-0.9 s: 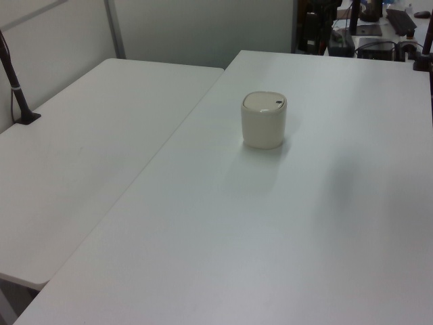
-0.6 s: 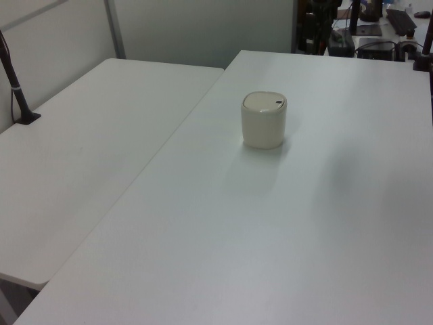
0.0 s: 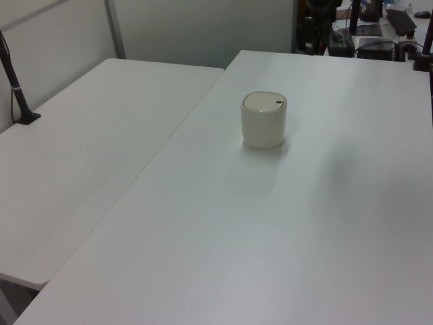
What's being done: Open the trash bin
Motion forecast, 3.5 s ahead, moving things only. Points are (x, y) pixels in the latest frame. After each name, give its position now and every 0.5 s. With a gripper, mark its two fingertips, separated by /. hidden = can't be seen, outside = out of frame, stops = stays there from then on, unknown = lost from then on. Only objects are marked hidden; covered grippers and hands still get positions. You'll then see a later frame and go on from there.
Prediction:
gripper: (325, 42)/(311, 55) (323, 44)/(309, 57) (319, 48)/(306, 62) (304, 65)/(299, 71) (280, 88)/(280, 88) (268, 106)/(268, 106) (269, 103)/(268, 103) (300, 70)/(294, 78)

